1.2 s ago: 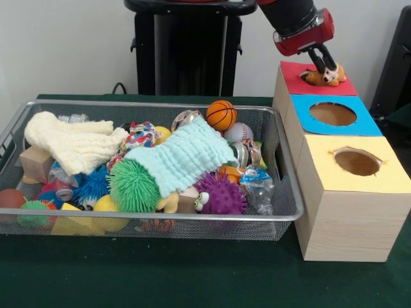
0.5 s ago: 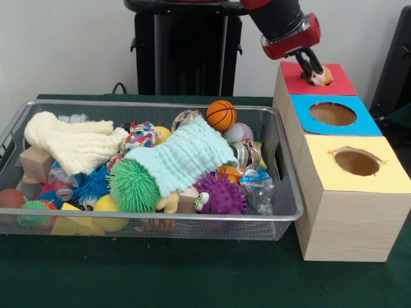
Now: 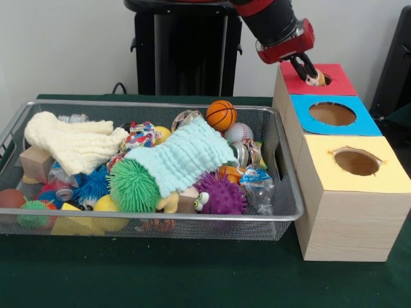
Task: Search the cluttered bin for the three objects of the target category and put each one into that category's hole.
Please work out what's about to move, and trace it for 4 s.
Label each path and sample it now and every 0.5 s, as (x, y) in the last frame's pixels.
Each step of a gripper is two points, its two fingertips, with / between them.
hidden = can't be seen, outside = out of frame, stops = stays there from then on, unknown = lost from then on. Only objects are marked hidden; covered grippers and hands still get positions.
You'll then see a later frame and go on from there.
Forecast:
gripper: (305, 77)/(305, 77) (306, 76)/(306, 76) (308, 74)/(308, 74) (308, 80)/(308, 80) (320, 80)/(303, 85) (320, 79)/(303, 84) (308, 77)/(308, 77) (303, 77)/(303, 77) (295, 78)/(295, 78)

